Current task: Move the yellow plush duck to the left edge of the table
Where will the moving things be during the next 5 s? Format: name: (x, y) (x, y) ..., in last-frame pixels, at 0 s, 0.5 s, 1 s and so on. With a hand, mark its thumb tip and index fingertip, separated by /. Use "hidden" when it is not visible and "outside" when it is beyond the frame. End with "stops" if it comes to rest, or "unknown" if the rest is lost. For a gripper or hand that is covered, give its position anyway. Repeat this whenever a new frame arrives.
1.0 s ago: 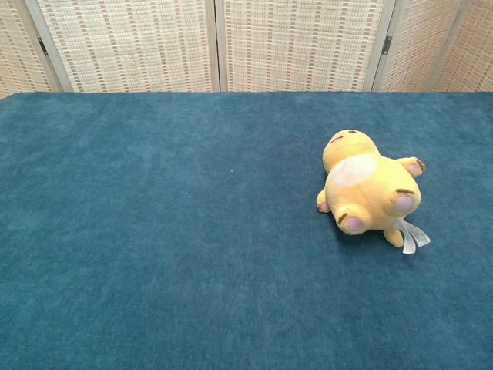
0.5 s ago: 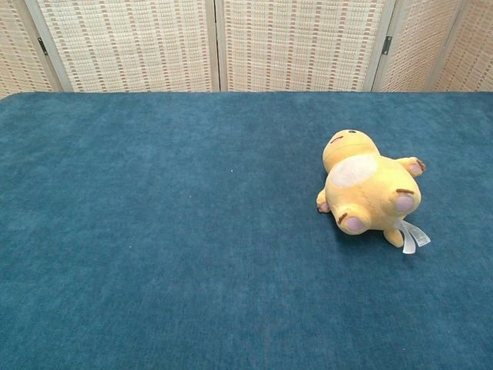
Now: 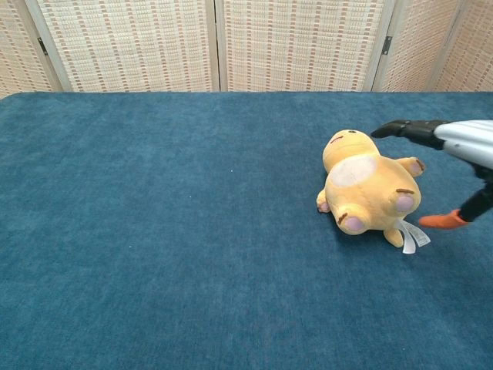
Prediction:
yellow plush duck: (370, 186) (370, 187) (303, 165) (177, 196) (147, 232) (148, 230) (148, 230) (147, 230) (146, 230) (113, 207) (38, 216)
right robot hand: (420, 221)/(372, 135) (383, 209)/(353, 157) (303, 186)/(281, 142) (176, 220)/(153, 175) (147, 262)/(118, 207) (259, 249)/(211, 144) (413, 224)/(363, 106) outside outside outside outside
left robot hand: outside outside outside outside outside outside outside (72, 284)/(107, 177) (123, 274)/(152, 201) (117, 246)/(137, 184) (22, 273)/(52, 205)

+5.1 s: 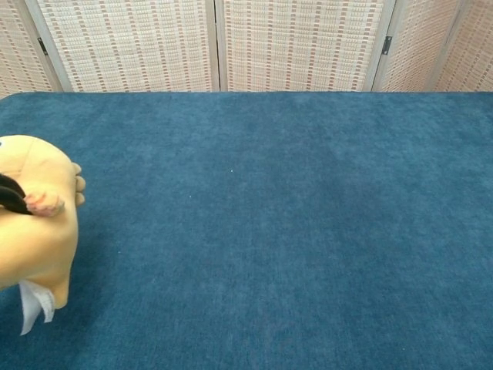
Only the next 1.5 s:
yellow plush duck: (22, 220) (2, 225) (3, 235) (3, 235)

